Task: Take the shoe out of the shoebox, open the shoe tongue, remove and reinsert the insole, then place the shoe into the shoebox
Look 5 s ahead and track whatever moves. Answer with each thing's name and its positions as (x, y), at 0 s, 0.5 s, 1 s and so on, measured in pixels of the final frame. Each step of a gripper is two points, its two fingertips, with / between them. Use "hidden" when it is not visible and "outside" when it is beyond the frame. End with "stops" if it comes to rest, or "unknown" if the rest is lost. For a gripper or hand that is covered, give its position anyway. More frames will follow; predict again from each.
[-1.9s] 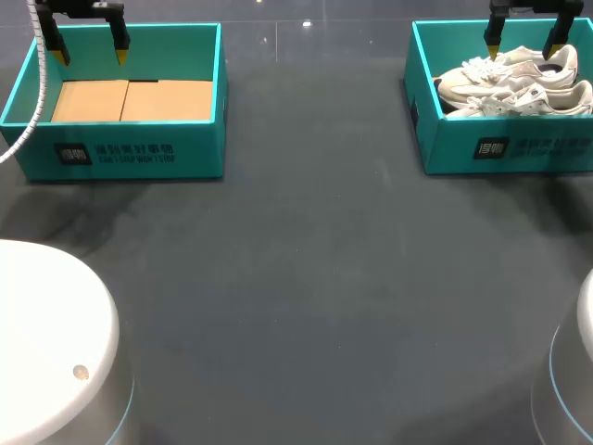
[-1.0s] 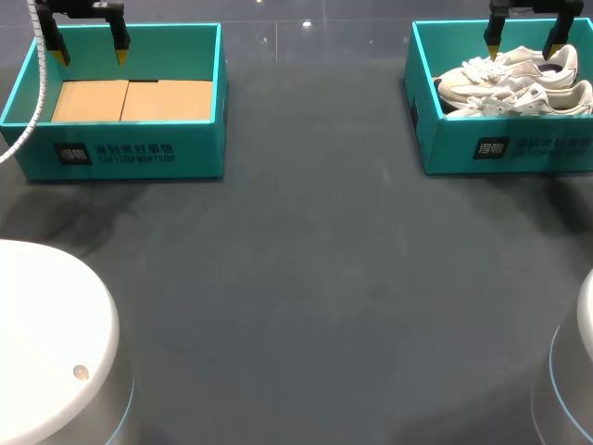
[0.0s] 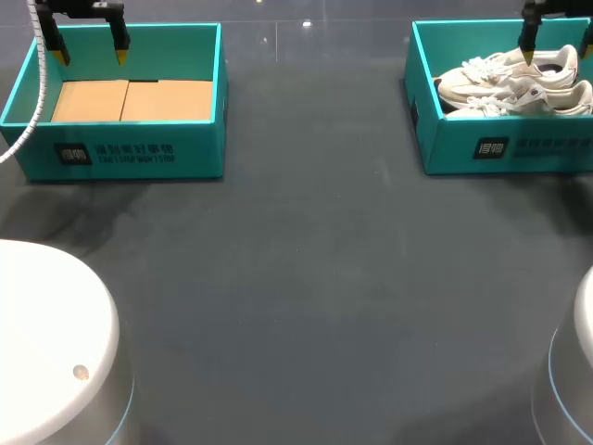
white sneaker: (520, 114) (520, 114) (520, 114) (520, 114) (520, 114) (520, 114) (520, 114) (520, 113) (520, 111) (521, 108) (521, 99)
robot's right gripper: (529, 63)/(577, 56) (550, 75)/outside (560, 85)/outside (566, 90)/outside (570, 91)/outside (573, 99)/outside (572, 105)/outside (569, 111)/outside (572, 117)/outside (580, 115)/(587, 114) (582, 107)/(589, 106)

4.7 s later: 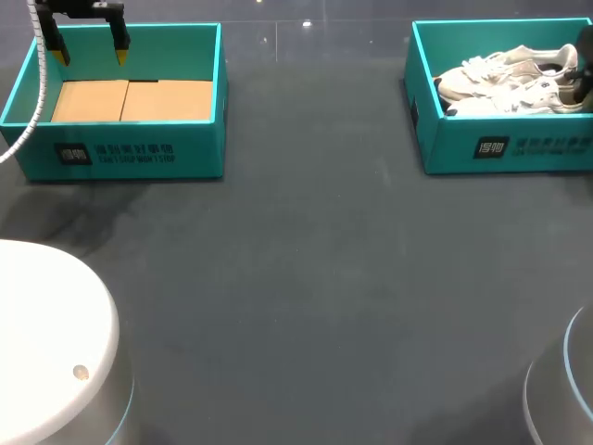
white sneaker: (521, 108) (521, 94) (522, 81) (523, 62) (525, 39) (526, 17) (518, 39) (488, 64) (447, 115) (406, 167) (366, 215)
robot's right gripper: (580, 113)/(588, 112) (583, 101)/(591, 100) (589, 82)/outside outside outside outside outside (582, 66)/outside (580, 73)/(591, 72) (536, 142)/(547, 142) (458, 220)/(468, 220)

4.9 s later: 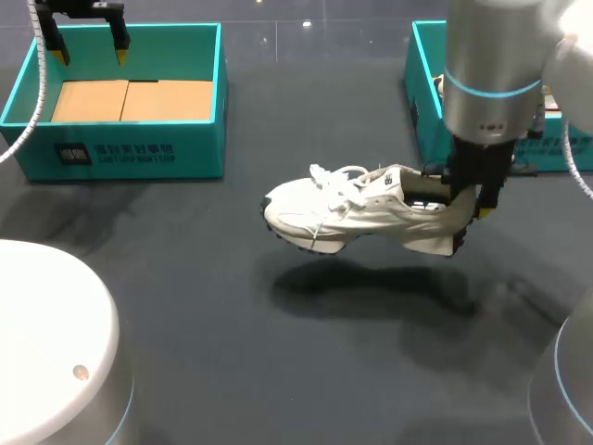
white sneaker: (369, 211) (346, 239) (323, 267) (306, 285) (300, 288) stops
robot's right gripper: (464, 212)/(475, 212) (441, 230)/(451, 230) (419, 264)/(429, 263) (395, 280)/(404, 280) (387, 280)/(396, 279) (386, 282)/(395, 282) (364, 270)/(407, 269) (367, 240)/(421, 233) (402, 228)/(449, 213) (419, 231)/(456, 216) (457, 229)/(475, 214)

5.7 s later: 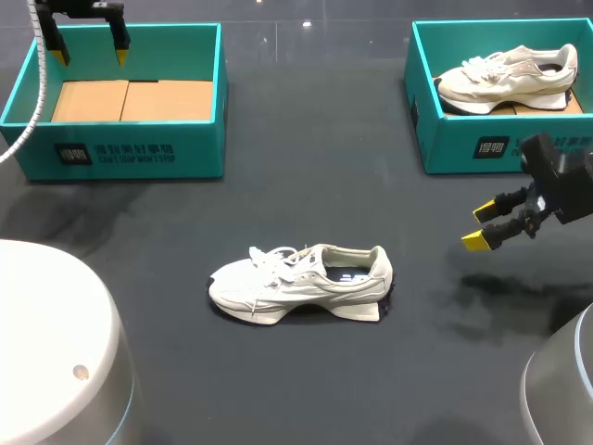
robot's right gripper: (465, 244)/(475, 219) (468, 247)/(474, 212) (469, 260)/(478, 223) (470, 284)/(473, 242) (486, 295)/(488, 252) (475, 297)/(475, 253) (449, 297)/(449, 254) (423, 297)/(426, 255) (398, 302)/(402, 259) (383, 304)/(386, 261) (372, 304)/(374, 262)

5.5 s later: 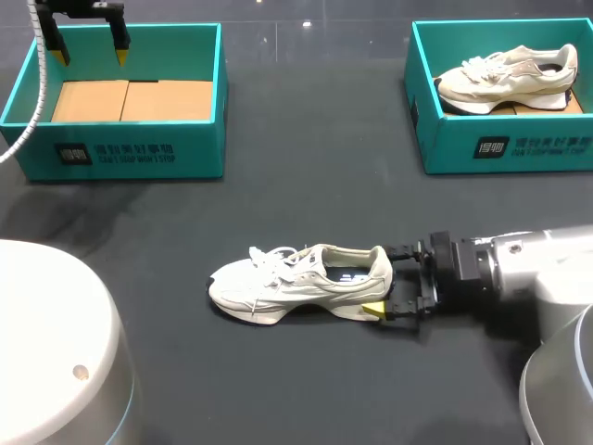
robot's left gripper: (71, 63)/(121, 62) (71, 63)/(121, 62) (71, 63)/(121, 62) (71, 63)/(121, 62) (71, 63)/(121, 62) (71, 63)/(121, 62) (99, 76)/(150, 72) (144, 112)/(196, 108) (159, 120)/(214, 116) (210, 186)/(269, 188) (239, 221)/(298, 221)
robot's right gripper: (362, 307)/(362, 265) (356, 307)/(355, 266) (352, 310)/(351, 268) (351, 307)/(350, 267) stops

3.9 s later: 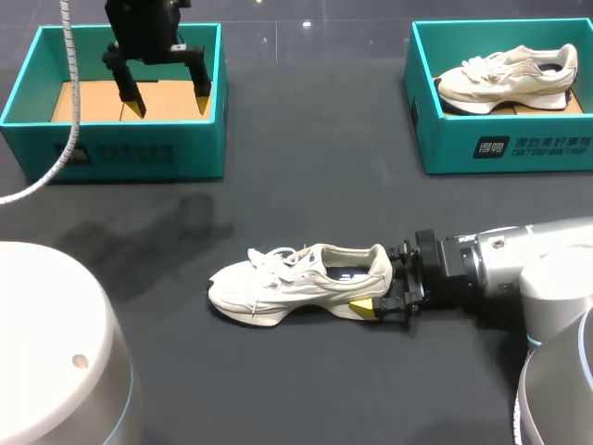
robot's left gripper: (151, 114)/(204, 110) (200, 174)/(259, 174) (234, 220)/(294, 220) (250, 227)/(309, 221) (266, 253)/(322, 247) (279, 256)/(333, 256) (288, 258)/(340, 261) (292, 261)/(330, 267) (294, 264)/(316, 269) (302, 266)/(304, 266) (289, 260)/(291, 260)

